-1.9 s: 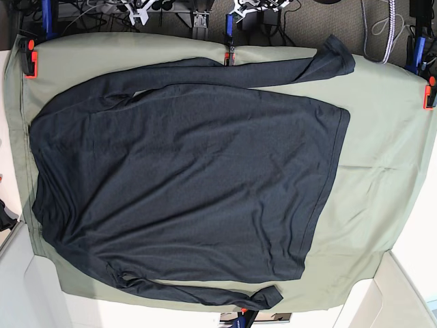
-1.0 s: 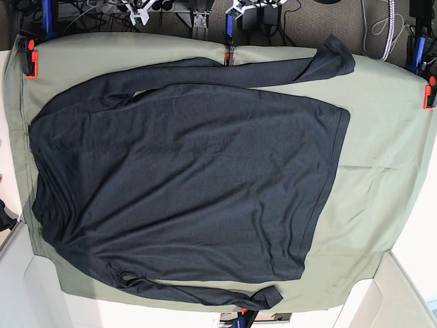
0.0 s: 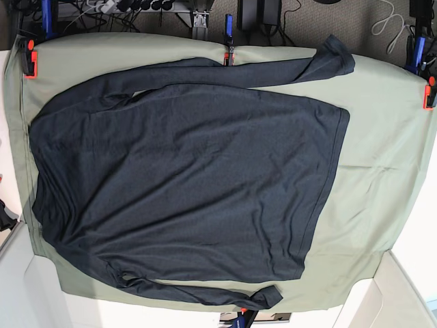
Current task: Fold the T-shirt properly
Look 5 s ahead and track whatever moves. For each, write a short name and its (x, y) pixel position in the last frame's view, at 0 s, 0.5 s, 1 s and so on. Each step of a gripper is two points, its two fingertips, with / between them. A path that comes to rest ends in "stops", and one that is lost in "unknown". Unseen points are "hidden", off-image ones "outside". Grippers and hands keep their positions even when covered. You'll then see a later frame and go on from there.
robot's left gripper: outside (311, 13)/(296, 6) (364, 57)/(340, 48) (357, 58)/(336, 55) (334, 62)/(325, 60) (340, 49)/(340, 49) (348, 64)/(347, 64) (352, 68)/(351, 67) stops
robot's right gripper: outside (88, 16)/(81, 18) (83, 28)/(73, 30) (83, 26)/(73, 29) (83, 26)/(73, 29) (83, 26)/(73, 29) (43, 63)/(33, 63) (25, 109)/(6, 105) (48, 127)/(30, 122) (47, 126)/(29, 121) (37, 116)/(36, 116)

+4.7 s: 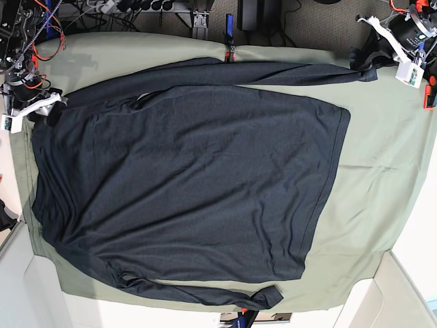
dark long-sleeved T-shirt: (183, 174) (183, 182) (182, 189) (182, 195) (181, 195) (181, 195) (181, 195) (179, 202) (174, 219) stops
robot's left gripper: (352, 69)/(351, 69) (359, 75)/(358, 74) (356, 121)/(355, 120) (326, 142)/(322, 138) (328, 127)/(313, 115) (319, 121)/(303, 109) (322, 107)/(321, 106) (332, 130)/(331, 128) (345, 173)/(344, 172) (336, 192)/(335, 190) (335, 211)/(324, 203)
robot's right gripper: (45, 124)/(32, 120) (21, 112)/(20, 111) (13, 138)/(13, 138) (17, 142)/(16, 142) (21, 138)/(20, 138) (21, 138)/(21, 138) (22, 138)/(21, 137) (20, 144)/(20, 143) (21, 167)/(20, 167) (28, 177)/(28, 177) (31, 177)/(30, 177)

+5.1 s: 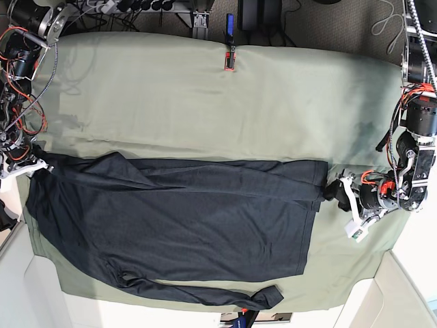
dark long-sleeved T-shirt: (172, 221) (172, 221) (172, 221) (172, 221) (172, 222) (171, 223) (172, 224) (185, 217) (181, 187) stops
robot's left gripper: (336, 206)/(320, 195) (346, 180)/(332, 173) (322, 158)/(309, 148) (300, 149)/(287, 141) (304, 163)/(291, 162) (317, 181)/(303, 182) (317, 192)/(316, 192) (356, 179)/(356, 179) (382, 123)/(381, 122) (368, 124)/(359, 120) (354, 136)/(336, 132)
robot's right gripper: (37, 179)/(32, 176) (23, 177)/(11, 169) (25, 154)/(14, 144) (43, 163)/(32, 152) (48, 175)/(39, 163) (48, 175)/(39, 163) (48, 181)/(47, 181) (49, 162)/(49, 162) (37, 109)/(36, 108) (39, 97)/(38, 97) (39, 98)/(38, 97)

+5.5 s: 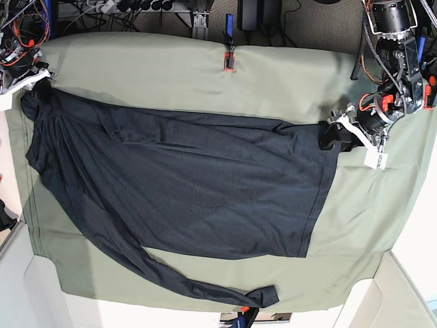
dark long-sleeved T-shirt: (178, 184) (184, 172) (188, 162) (192, 156) (192, 154) (192, 154) (192, 154) (192, 154) (192, 154) (194, 154) (195, 146)
robot's left gripper: (332, 148)/(314, 144) (352, 135)/(350, 134) (367, 102)/(365, 101) (365, 99)/(362, 97) (366, 98)/(350, 86) (382, 136)/(365, 126) (384, 154)/(366, 145) (370, 204)/(353, 200) (347, 206)/(331, 207) (339, 214)/(338, 214) (348, 199)/(346, 199)
robot's right gripper: (39, 98)/(38, 97) (39, 99)/(38, 98) (41, 94)/(40, 93) (36, 91)/(32, 90) (24, 100)/(12, 97) (6, 173)/outside (52, 183)/(39, 180) (56, 174)/(43, 171) (56, 173)/(43, 170) (50, 173)/(50, 173) (37, 168)/(36, 167)

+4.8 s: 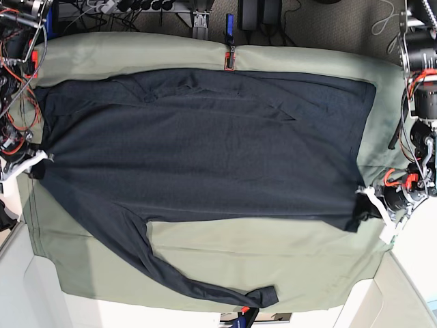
dark long-sleeved T-shirt: (196, 152) (193, 137) (186, 126) (186, 126) (186, 126) (186, 126) (187, 126) (189, 125) (192, 121) stops
robot's left gripper: (353, 218)/(351, 218) (355, 183)/(354, 182) (352, 131)/(350, 130) (356, 131)/(344, 120) (353, 132)/(341, 122) (351, 131)/(340, 121) (351, 131)/(340, 121) (351, 131)/(340, 121) (350, 127)/(338, 117) (328, 145)/(314, 130) (231, 191)/(213, 175)
robot's right gripper: (35, 178)/(35, 178) (25, 145)/(25, 145) (24, 116)/(23, 116) (32, 110)/(19, 108) (23, 172)/(11, 168) (85, 202)/(71, 201) (103, 191)/(89, 191) (112, 185)/(111, 185) (132, 133)/(131, 133) (148, 99)/(124, 112) (60, 120)/(37, 123)

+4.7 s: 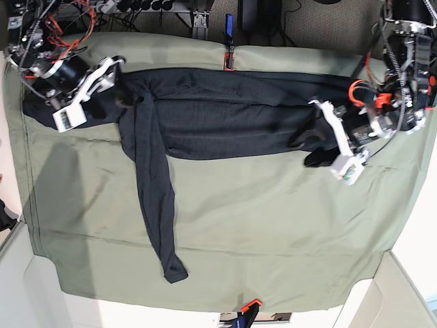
dark long-sleeved T-shirt: (194, 120) (194, 120) (194, 120) (195, 120) (201, 117) (205, 115) (205, 115) (205, 115) (205, 115) (206, 116) (209, 115)
robot's left gripper: (303, 159)/(285, 141) (214, 196)/(195, 185) (157, 192)/(137, 182) (158, 188)/(157, 187) (211, 149)/(210, 148) (241, 149)/(224, 128) (210, 227)/(190, 208) (193, 218)/(174, 203) (193, 218)/(174, 201) (185, 213)/(184, 211) (223, 226)/(222, 224)
robot's right gripper: (124, 109)/(101, 119) (49, 111)/(27, 113) (48, 109)/(26, 110) (48, 108)/(26, 109) (48, 109)/(25, 110) (47, 112)/(24, 113) (45, 110)/(23, 111) (47, 99)/(25, 99) stops

